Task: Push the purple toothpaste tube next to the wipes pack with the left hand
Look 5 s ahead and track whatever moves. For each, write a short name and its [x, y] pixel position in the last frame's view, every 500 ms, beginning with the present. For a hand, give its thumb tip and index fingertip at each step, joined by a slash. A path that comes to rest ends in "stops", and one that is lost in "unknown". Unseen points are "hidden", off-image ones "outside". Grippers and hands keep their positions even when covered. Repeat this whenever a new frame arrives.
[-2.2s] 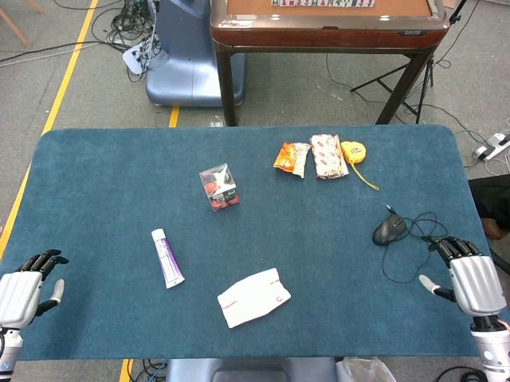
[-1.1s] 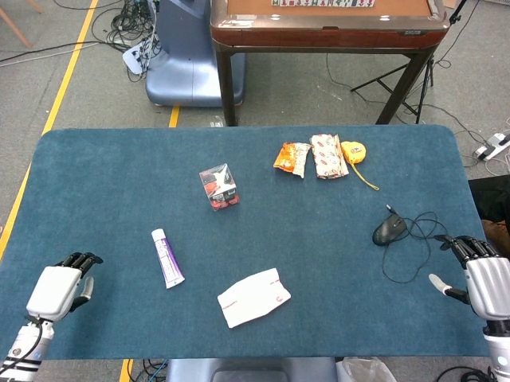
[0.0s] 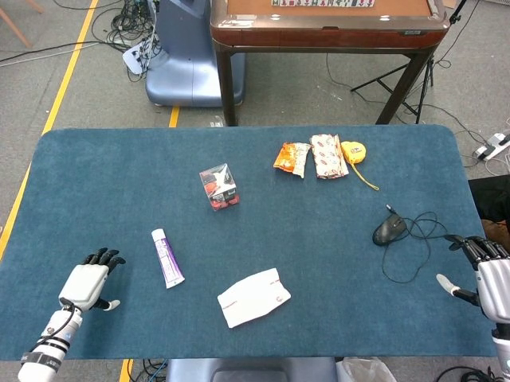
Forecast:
purple toothpaste tube: [167, 259] [167, 259] [167, 259] [167, 259] [170, 258] [174, 257] [183, 258] [192, 258] [199, 261] [204, 262] [206, 263]
left hand: [119, 302]/[125, 262] [132, 301]/[138, 263] [139, 297]/[144, 257] [146, 294]/[150, 253] [152, 294]/[156, 253] [160, 295]/[163, 255] [169, 297]/[174, 256] [177, 297]/[183, 256] [183, 300]/[191, 258] [186, 304]/[195, 263] [179, 308]/[189, 268]
right hand: [437, 275]/[444, 236] [444, 275]/[452, 236] [448, 276]/[458, 237] [454, 276]/[466, 237] [462, 276]/[477, 242] [470, 277]/[488, 249] [476, 279]/[495, 252] [483, 280]/[501, 253] [490, 281]/[508, 253] stops

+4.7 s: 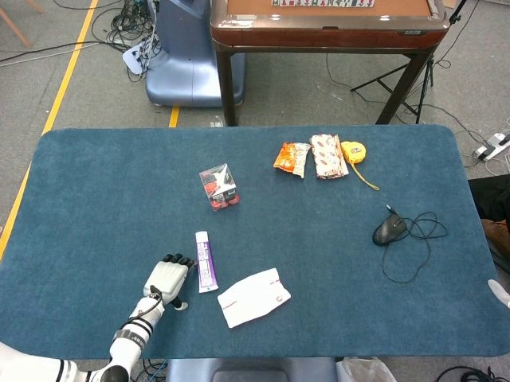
purple toothpaste tube: [206, 263] [206, 263] [206, 263] [206, 263] [207, 262] [209, 261] [211, 260] [214, 258] [218, 255] [223, 253] [226, 252]
left hand: [187, 305]/[197, 264] [173, 310]/[183, 271] [182, 313]/[193, 274] [192, 315]/[202, 275] [196, 313]/[207, 273] [196, 307]/[207, 269] [198, 305]/[210, 267] [201, 304]/[213, 265] [205, 303]/[219, 264] [210, 301]/[224, 263] [212, 300]/[227, 263]
right hand: [488, 280]/[508, 253] [486, 280]/[505, 252] [489, 281]/[508, 253] [495, 281]/[508, 253] [499, 282]/[508, 253] [497, 281]/[508, 253] [497, 281]/[508, 253] [499, 282]/[508, 253] [506, 283]/[508, 254] outside outside

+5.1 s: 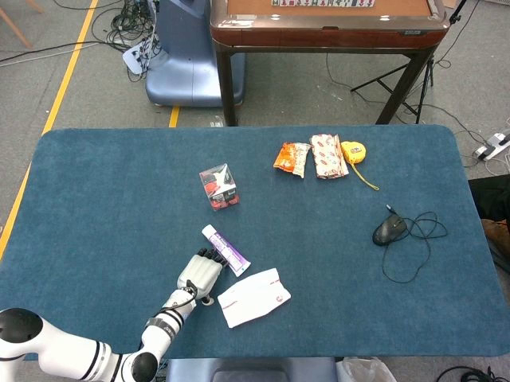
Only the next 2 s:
left hand: [213, 300]/[228, 263] [189, 297]/[204, 248] [140, 291]/[151, 236] [100, 292]/[98, 240] [73, 294]/[65, 255]
right hand: outside outside [487, 278]/[504, 247] [457, 279]/[472, 240] [446, 279]/[456, 240]

